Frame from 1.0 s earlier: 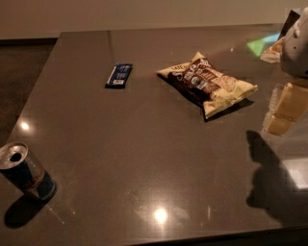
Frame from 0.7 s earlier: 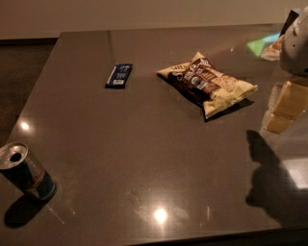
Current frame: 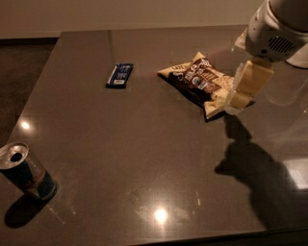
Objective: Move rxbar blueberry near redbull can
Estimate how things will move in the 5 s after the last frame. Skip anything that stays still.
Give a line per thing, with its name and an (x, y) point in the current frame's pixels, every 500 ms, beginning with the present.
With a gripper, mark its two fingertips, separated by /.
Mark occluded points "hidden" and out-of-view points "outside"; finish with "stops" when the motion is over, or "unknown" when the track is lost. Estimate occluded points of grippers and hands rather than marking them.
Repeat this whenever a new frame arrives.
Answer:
robot gripper: (231, 111)/(237, 44) (197, 101)/(209, 41) (167, 93)/(185, 40) (147, 88)/(167, 40) (132, 86)/(151, 41) (120, 87)/(139, 44) (113, 88)/(132, 47) (109, 88)/(127, 49) (104, 88)/(123, 51) (108, 85)/(119, 63) (110, 85)/(118, 67)

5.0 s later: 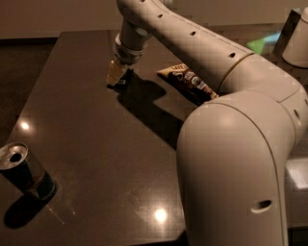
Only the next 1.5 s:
blue RXBAR blueberry bar: (121, 76) (116, 84) (98, 102) (98, 102)
robot gripper: (110, 85)/(118, 67) (114, 82)/(119, 72) (116, 78)/(119, 73) (115, 83)/(117, 77)

